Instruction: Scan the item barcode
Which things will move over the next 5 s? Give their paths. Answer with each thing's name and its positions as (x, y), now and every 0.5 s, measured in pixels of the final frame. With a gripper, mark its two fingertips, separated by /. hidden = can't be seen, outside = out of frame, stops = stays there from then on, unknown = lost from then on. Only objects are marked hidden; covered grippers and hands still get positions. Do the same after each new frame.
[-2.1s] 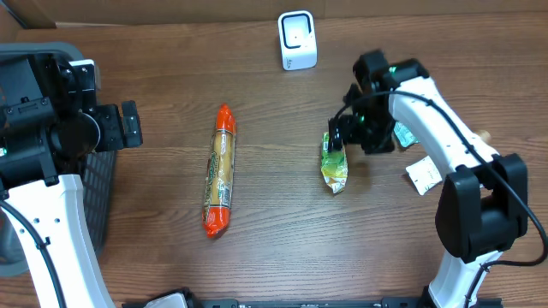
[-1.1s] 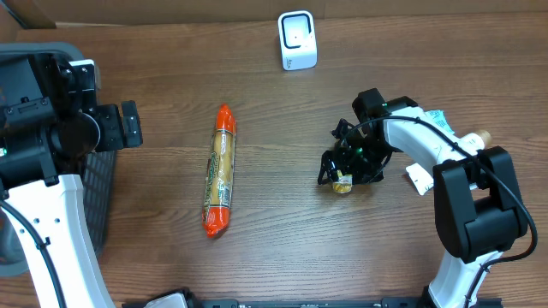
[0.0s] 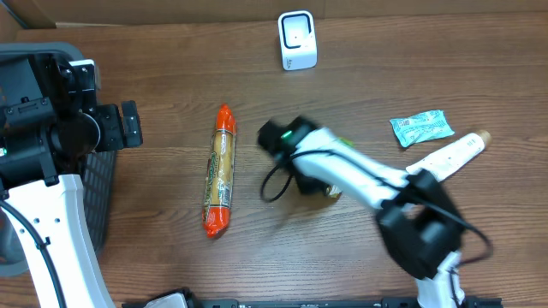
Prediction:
green snack pouch: (337, 167) (335, 168) (330, 168) (330, 168) (330, 167) (328, 165) (303, 129) (310, 100) (318, 72) (322, 55) hidden
robot's right gripper: (335, 182)/(335, 182) (328, 192)/(342, 181) (297, 180)/(318, 169) (320, 154)/(360, 153) (316, 187)/(342, 186) (326, 185)/(330, 185) (288, 139)/(290, 139) (299, 114)/(300, 113) (306, 118)/(308, 118) (314, 51)/(319, 49) (320, 15)/(323, 12)

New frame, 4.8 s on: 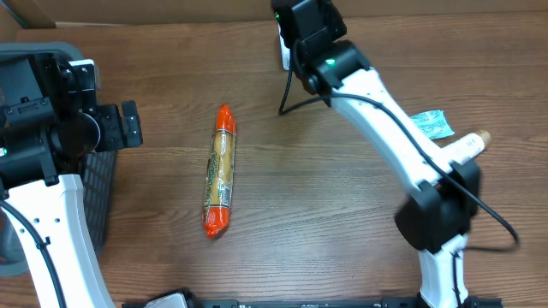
green snack pouch: hidden (324, 9) (312, 14) (311, 17) (310, 20) (352, 33) (422, 80) (438, 132) (445, 144) stops
teal packet: (421, 127) (421, 127) (421, 127) (421, 127) (421, 127) (421, 127) (421, 127) (416, 120) (408, 109) stops
white tube with gold cap: (447, 162) (447, 162) (447, 162) (447, 162) (447, 162) (447, 162) (447, 162) (450, 165) (454, 170) stops
robot's right gripper: (313, 15)/(317, 12) (337, 22)/(338, 19) (327, 26)/(329, 23) (327, 26)/(329, 23) (329, 36)/(331, 33) (333, 52)/(337, 50) (409, 99)/(412, 101) (421, 137)/(434, 150) (390, 130)/(419, 147) (237, 137)/(269, 133) (208, 168)/(236, 159)

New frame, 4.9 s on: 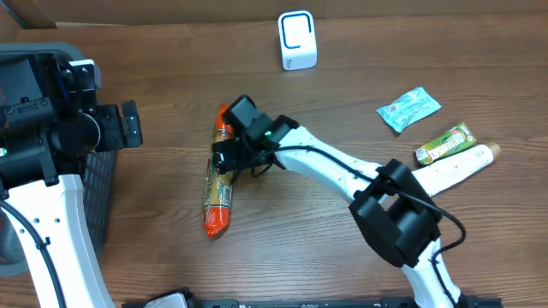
spaghetti pack with orange ends: (220, 170) (220, 170) (231, 169) (243, 167) (253, 165) (259, 161) (266, 157) (271, 154) (270, 154) (272, 152) (298, 150)
robot's right gripper: (214, 167)/(243, 158) (213, 168)/(232, 162) (220, 171)/(240, 164) (233, 168)/(233, 168) (274, 154)/(274, 154) (322, 138)/(322, 138) (262, 144)/(280, 142) (269, 156)/(290, 152) (256, 180)/(286, 176) (264, 181)/(272, 181) (311, 172)/(312, 172)

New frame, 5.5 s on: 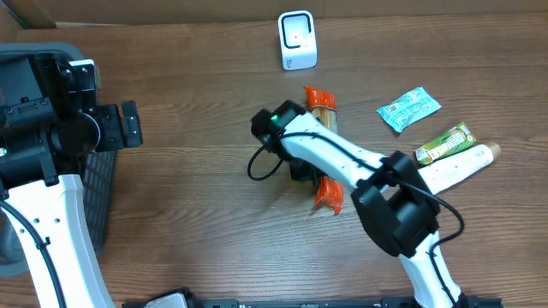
spaghetti pack with orange ends: (325, 149) (316, 153) (309, 157) (309, 157) (315, 157) (337, 157) (337, 157) (337, 157) (337, 157) (334, 154) (326, 139)
robot's right gripper: (329, 174)/(330, 174) (283, 203)/(305, 188) (270, 156)/(299, 141) (250, 147)/(273, 130) (264, 140)/(291, 130) (315, 121)/(343, 122) (326, 93)/(365, 94) (342, 147)/(381, 148) (348, 192)/(385, 192) (314, 207)/(348, 200) (271, 160)/(298, 141)

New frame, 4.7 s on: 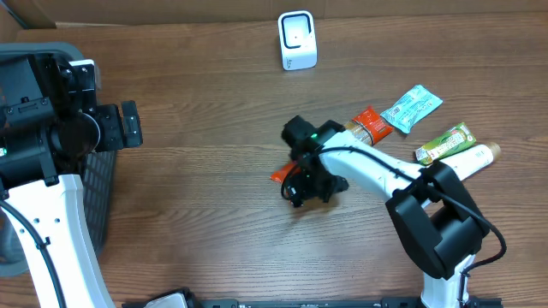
spaghetti pack with orange ends: (332, 152) (322, 130) (322, 130) (322, 130) (318, 144) (304, 163) (295, 169) stops
robot's right gripper: (296, 205)/(327, 193) (270, 147)/(299, 125) (336, 123)/(362, 99) (342, 132)/(359, 107) (337, 159)/(349, 144) (305, 186)/(315, 170) (306, 144)/(335, 125) (321, 148)/(360, 134) (302, 163)/(338, 148) (301, 195)/(332, 180) (296, 207)/(324, 192)

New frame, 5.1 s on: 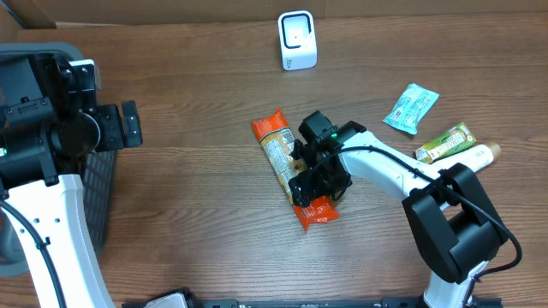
spaghetti pack with orange ends: (295, 169) (297, 167) (299, 165) (355, 137) (355, 139) (326, 147) stops
robot's right gripper: (296, 206)/(323, 193) (304, 206)/(318, 199) (308, 202)/(313, 200) (359, 171)/(364, 169) (361, 174)/(366, 173) (317, 198)/(333, 186) (323, 148)/(365, 140) (315, 171)/(353, 164) (311, 178)/(347, 170) (312, 180)/(344, 173) (324, 181)/(329, 180)

